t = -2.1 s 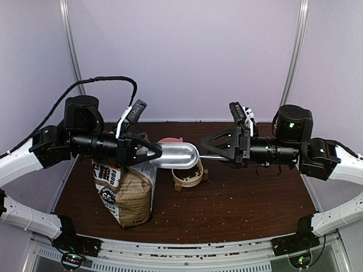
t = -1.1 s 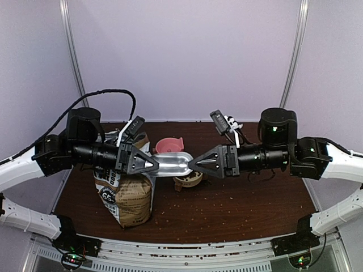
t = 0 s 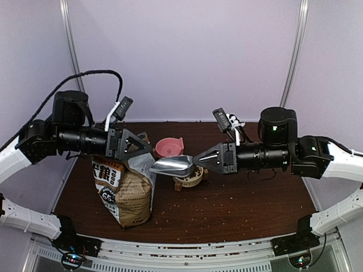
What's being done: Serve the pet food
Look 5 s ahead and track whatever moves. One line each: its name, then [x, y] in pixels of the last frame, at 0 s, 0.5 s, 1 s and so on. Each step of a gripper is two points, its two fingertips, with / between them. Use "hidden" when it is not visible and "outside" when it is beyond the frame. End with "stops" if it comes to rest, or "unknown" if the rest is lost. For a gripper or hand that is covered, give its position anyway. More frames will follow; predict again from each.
metal scoop: [175, 165] [160, 146] [143, 140] [139, 148] [148, 158] [156, 169] hidden [149, 169] [150, 171] [152, 172] [153, 163]
brown and white pet food bag: [125, 178] [125, 178] [126, 177] [129, 179] [138, 186] [144, 191] [144, 192] [142, 191] [141, 189] stops
robot's left gripper: [144, 149]/[151, 149] [91, 137]/[109, 139] [94, 150]/[103, 153] [104, 150]/[105, 150] [120, 151]/[120, 152] [130, 160]/[130, 160] [135, 160]/[136, 160] [131, 156]/[131, 156] [123, 153]/[123, 153] stops
robot's right gripper: [193, 161]/[195, 161] [175, 137]/[177, 137] [146, 126]/[148, 126] [140, 140]/[142, 138] [148, 149]/[150, 147] [162, 166]/[164, 165] [149, 178]/[151, 177] [150, 174]/[152, 173] [162, 174]/[164, 172] [165, 178]/[167, 176] [165, 174]/[167, 172]

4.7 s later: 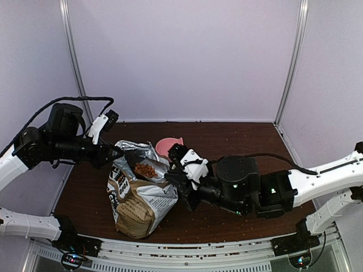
metal scoop: [153, 171] [154, 159] [162, 152] [174, 148] [184, 144] [173, 143] [174, 148] [181, 129] [172, 139] [150, 161] [142, 161]
brown and white pet food bag: [141, 189] [140, 188] [135, 186] [126, 183] [119, 180] [119, 180] [121, 180] [126, 181] [129, 181] stops
robot's left gripper: [122, 153]/[122, 153] [121, 153]/[121, 153] [114, 148]/[115, 148] [97, 147]/[97, 147] [90, 146]/[90, 146] [91, 146]/[91, 146] [95, 146]/[95, 146] [106, 147]/[106, 148] [115, 148]/[115, 149] stops
robot's right gripper: [166, 177]/[167, 175] [168, 169]/[170, 167] [188, 147]/[190, 145] [203, 137]/[205, 136] [190, 143]/[192, 142] [179, 140]/[181, 139] [179, 143]/[181, 142] [183, 136]/[185, 135] [189, 125]/[191, 124] [157, 152]/[158, 151] [141, 164]/[142, 163]

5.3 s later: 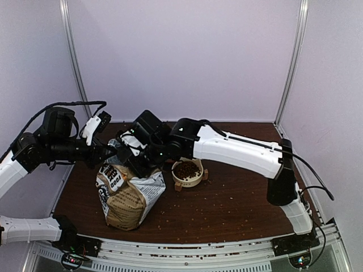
metal scoop: hidden hidden [136, 160] [136, 153] [146, 133] [173, 130] [174, 145] [172, 149] [175, 147] [207, 130] [238, 156]
robot's left gripper: [116, 152]/[117, 152] [113, 148]/[113, 149] [111, 147]/[112, 147] [111, 147]/[111, 147] [112, 146]/[112, 146] [101, 146]/[101, 146] [101, 146]/[101, 146] [101, 146]/[101, 146] [100, 146]/[101, 146] [102, 146]/[103, 146] [103, 146]/[104, 146]
robot's right gripper: [132, 170]/[134, 169] [133, 161]/[135, 159] [149, 163]/[150, 161] [153, 154]/[155, 152] [164, 135]/[166, 133] [186, 127]/[188, 127] [179, 143]/[181, 142] [180, 144]/[181, 144] [181, 140]/[183, 140] [213, 126]/[215, 126] [249, 162]/[251, 162]

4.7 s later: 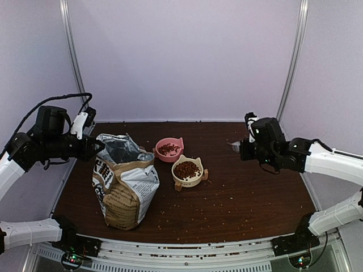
metal scoop: [237, 147] [240, 164] stops
brown and white pet food bag: [125, 180] [125, 180] [125, 180] [126, 179] [122, 177] [117, 177] [116, 177] [117, 177] [118, 176] [114, 173] [106, 174]
robot's left gripper: [103, 146]/[104, 146] [104, 147]/[104, 147] [105, 146]/[105, 146] [107, 139]/[112, 141] [88, 151]/[97, 156] [102, 169]/[111, 174] [109, 171]/[110, 171] [108, 171]/[108, 171] [108, 170]/[108, 170] [79, 158]/[80, 159] [64, 159]/[64, 159]
robot's right gripper: [241, 143]/[243, 143] [245, 162]/[247, 162] [235, 162]/[249, 161] [218, 147]/[238, 143] [151, 184]/[167, 175] [122, 187]/[136, 178] [123, 188]/[141, 176] [130, 133]/[151, 125] [131, 142]/[136, 140] [140, 142]/[140, 142] [137, 141]/[153, 136]

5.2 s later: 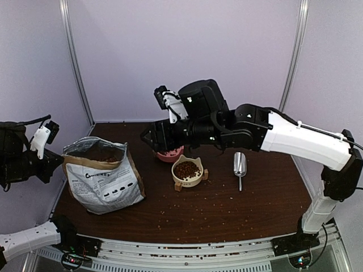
brown and white pet food bag: [103, 176] [103, 175] [102, 175] [111, 189] [112, 190] [113, 190] [116, 194] stops
robot's left gripper: [63, 159]/[63, 159] [63, 156]/[63, 156] [59, 149]/[59, 149] [61, 137]/[65, 138] [74, 146]/[87, 155] [81, 149]/[91, 163] [99, 143]/[104, 162] [117, 152]/[117, 171] [129, 175]/[129, 175] stops
robot's right gripper: [142, 136]/[160, 132] [132, 173]/[146, 166] [126, 177]/[127, 176] [130, 203]/[135, 198] [133, 190]/[143, 168] [125, 195]/[131, 169] [135, 179]/[135, 178] [139, 176]/[139, 175] [140, 177]/[141, 175] [138, 167]/[142, 160] [140, 175]/[143, 168]

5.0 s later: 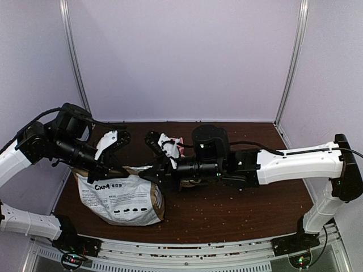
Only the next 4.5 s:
robot's left gripper: [128, 174]/[128, 175] [129, 172]/[129, 178] [130, 175]/[130, 175] [139, 170]/[139, 179] [141, 175]/[141, 175] [141, 175]/[141, 175] [143, 171]/[144, 177] [146, 174]/[146, 175] [142, 174]/[142, 174] [138, 173]/[138, 173]
robot's right gripper: [140, 175]/[143, 168] [142, 171]/[143, 171] [148, 176]/[149, 174] [148, 174]/[148, 174] [149, 171]/[152, 165] [148, 175]/[150, 170] [149, 172]/[149, 172] stops

